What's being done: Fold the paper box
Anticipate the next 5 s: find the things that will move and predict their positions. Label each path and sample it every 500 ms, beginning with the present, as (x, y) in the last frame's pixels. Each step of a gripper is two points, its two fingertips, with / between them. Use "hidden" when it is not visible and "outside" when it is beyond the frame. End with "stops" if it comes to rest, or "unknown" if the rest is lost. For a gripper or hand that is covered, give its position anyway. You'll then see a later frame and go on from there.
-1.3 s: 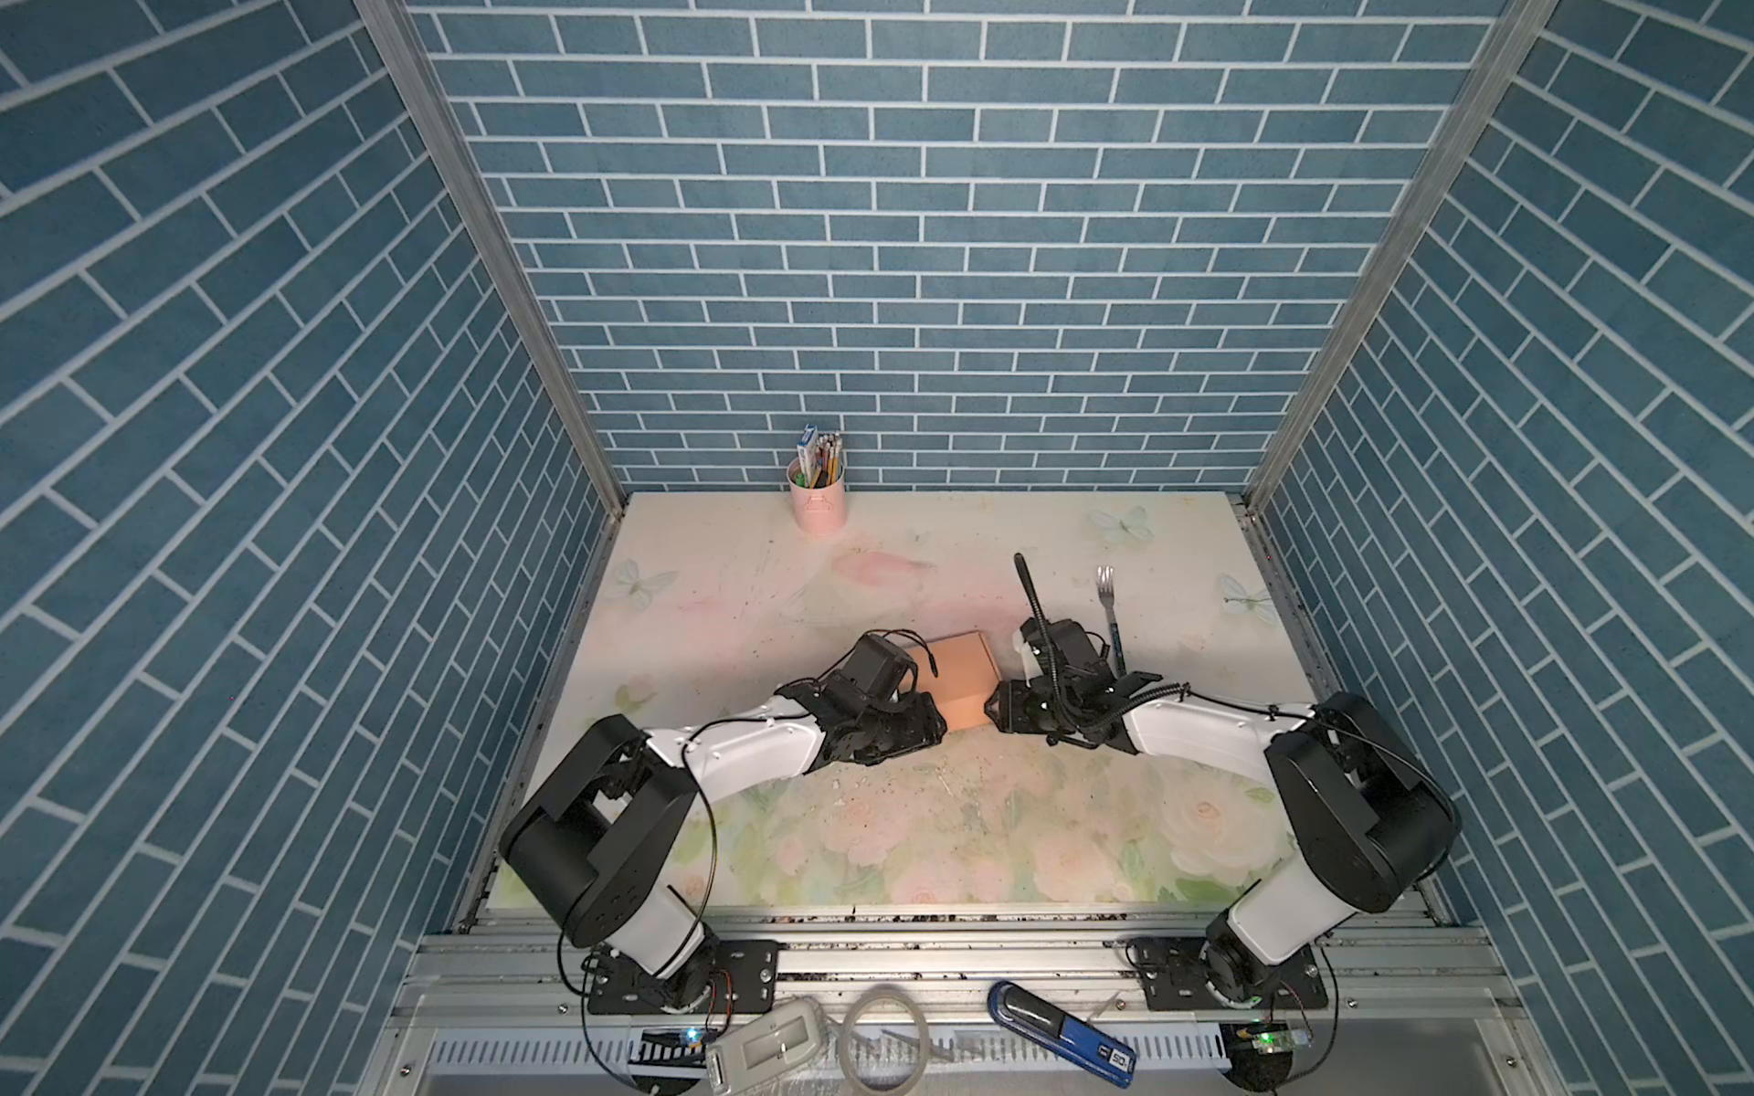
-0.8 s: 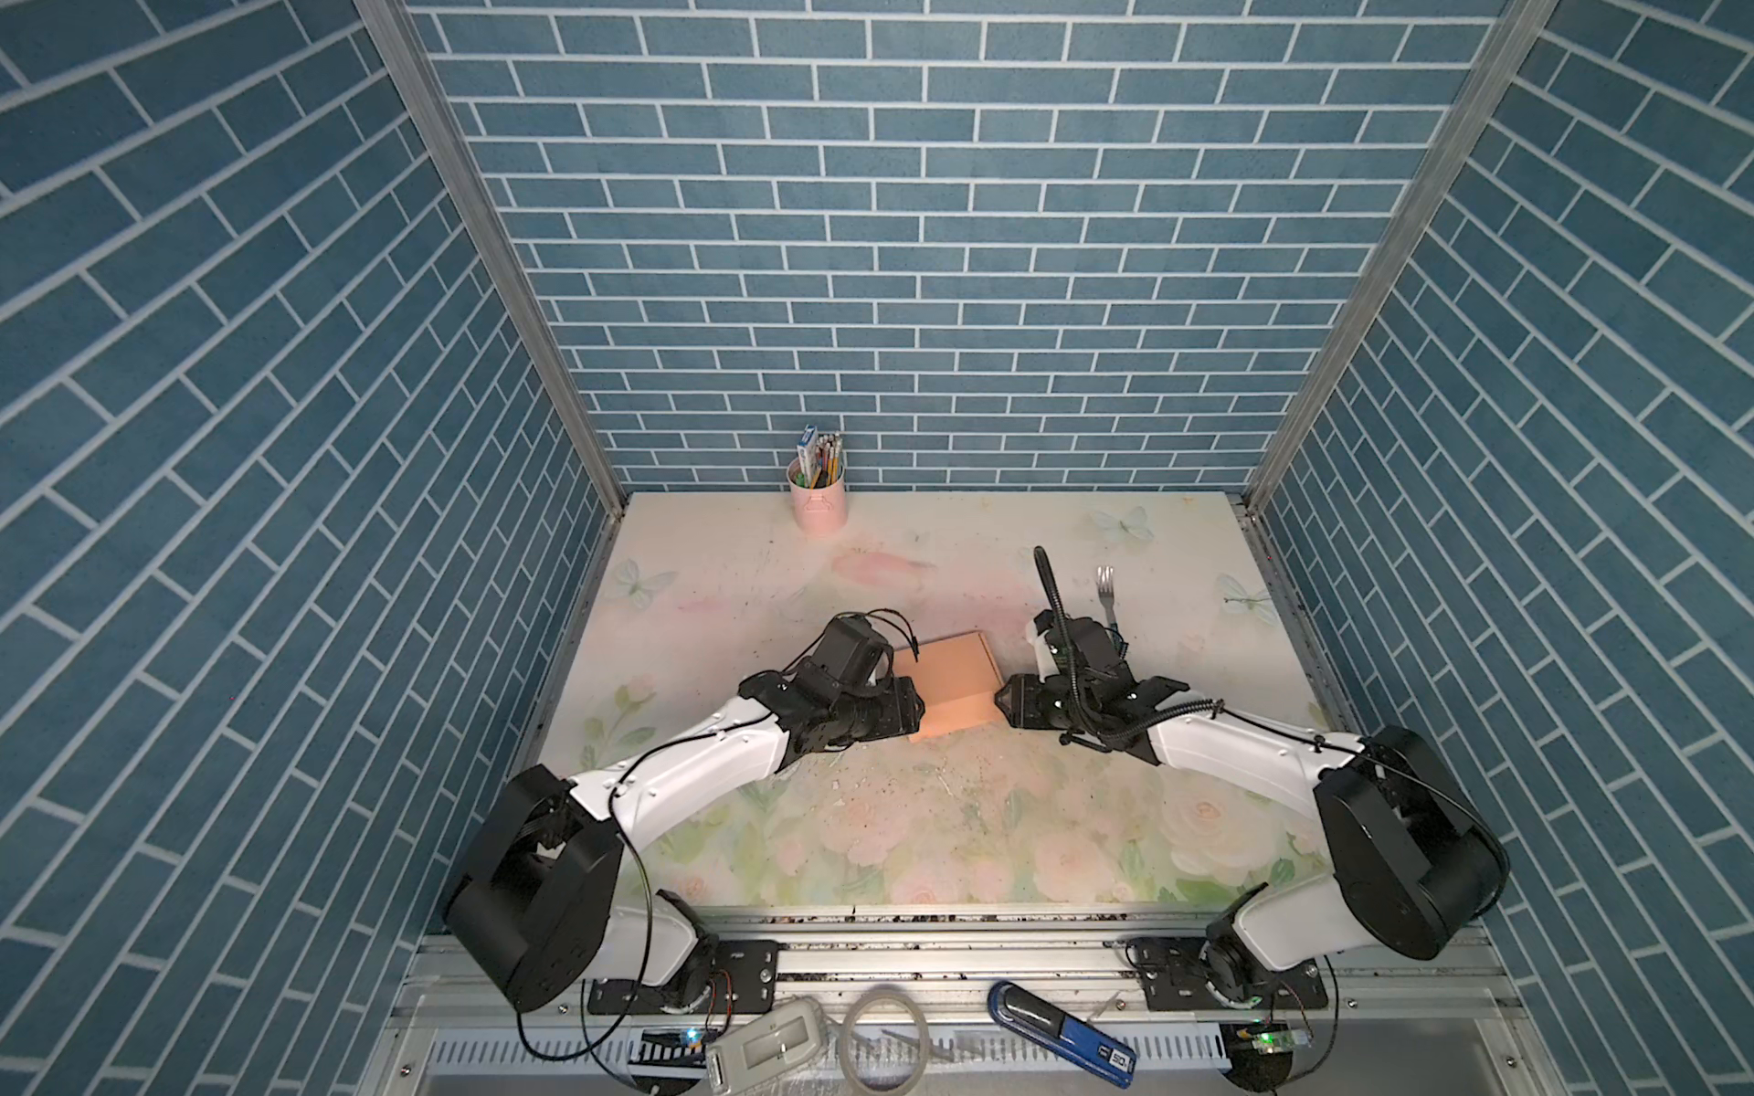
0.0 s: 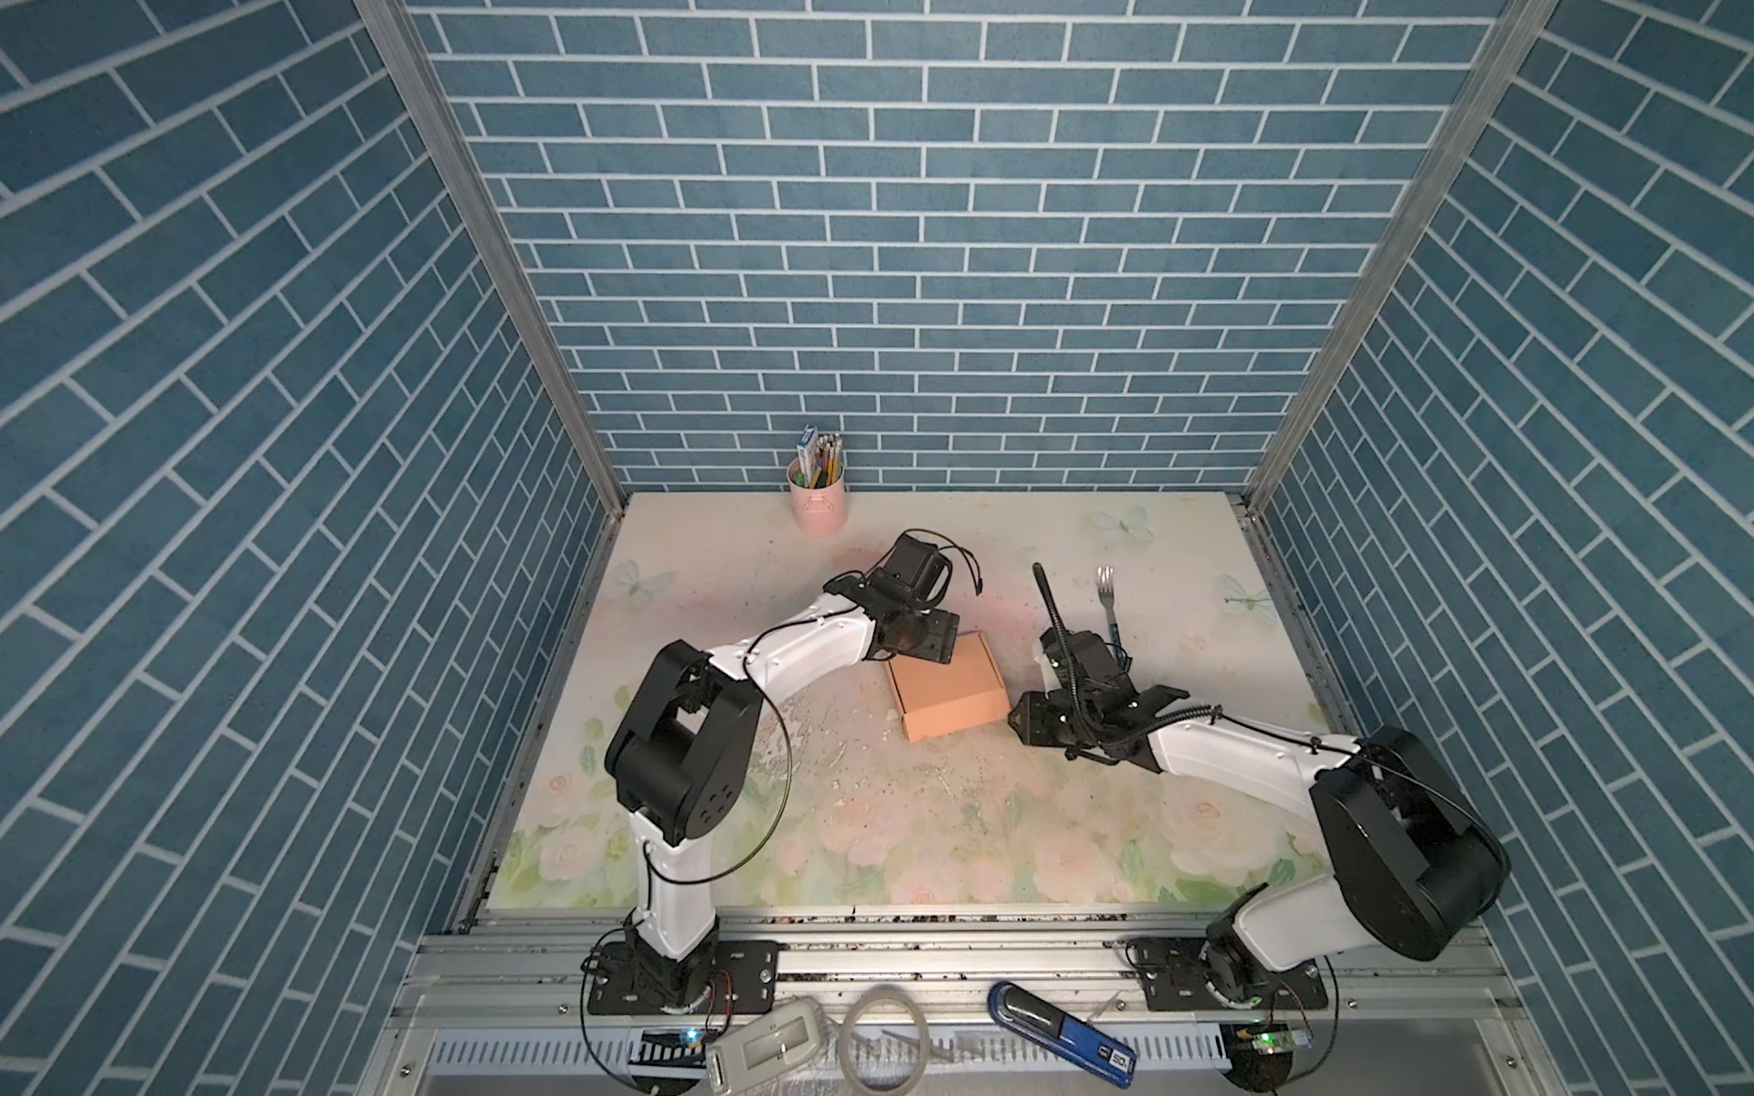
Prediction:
robot's left gripper: (904, 630)/(949, 639) (914, 643)/(956, 651) (921, 651)/(962, 656) (918, 678)/(958, 680) (907, 679)/(952, 684) (838, 698)/(888, 699) (849, 729)/(896, 730) (874, 728)/(921, 731) (856, 710)/(903, 709) (865, 684)/(910, 680) (867, 666)/(913, 662)
robot's right gripper: (1010, 719)/(1029, 720) (1006, 724)/(1023, 725) (997, 708)/(1011, 709) (989, 695)/(1003, 697) (1012, 712)/(1028, 714) (1035, 711)/(1052, 712) (1011, 732)/(1027, 733) (992, 717)/(1007, 720) (1025, 699)/(1041, 704) (982, 660)/(999, 661) (982, 651)/(1006, 651)

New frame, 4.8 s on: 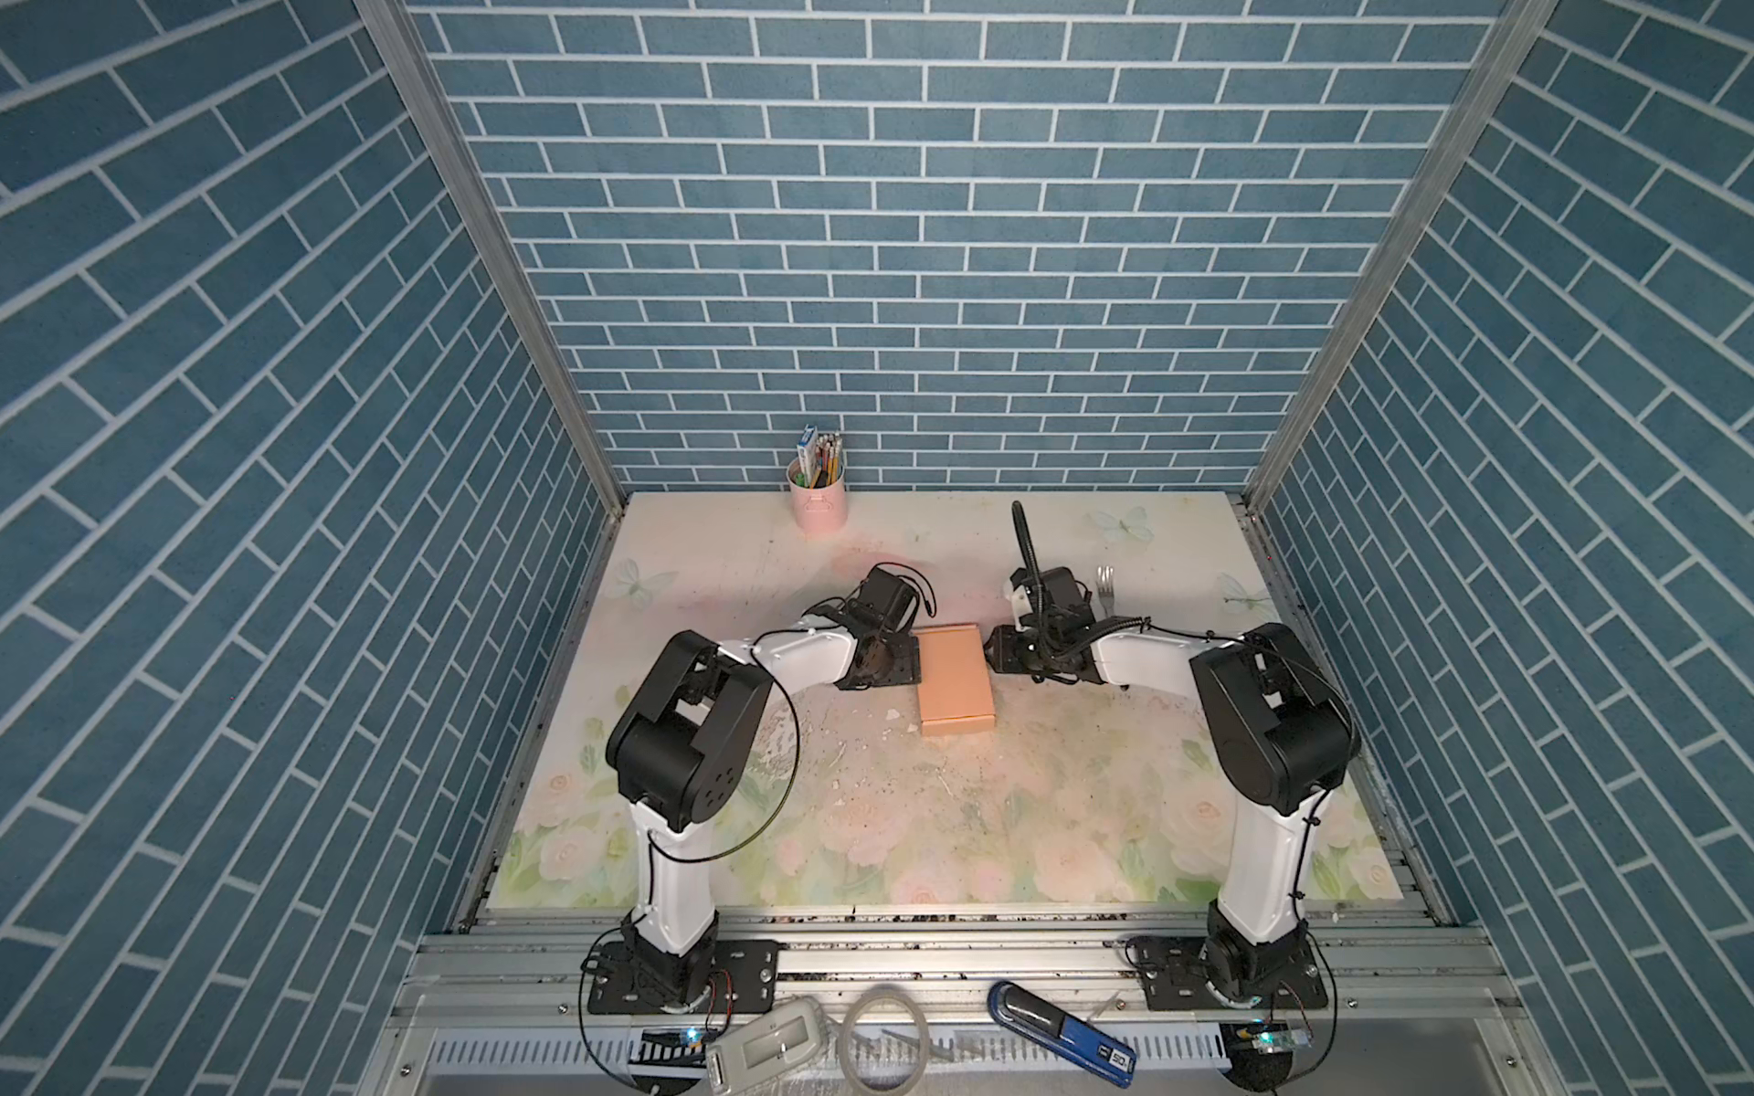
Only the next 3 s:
robot's left gripper: (870, 672)/(914, 668) (839, 626)/(898, 621) (739, 564)/(820, 564) (664, 641)/(746, 637) (630, 673)/(701, 656) (677, 650)/(742, 646) (688, 643)/(755, 643)
robot's right gripper: (980, 653)/(999, 654) (998, 616)/(1036, 613) (1092, 540)/(1167, 529) (1143, 621)/(1221, 618) (1175, 647)/(1247, 656) (1181, 655)/(1250, 668) (1173, 640)/(1239, 651)

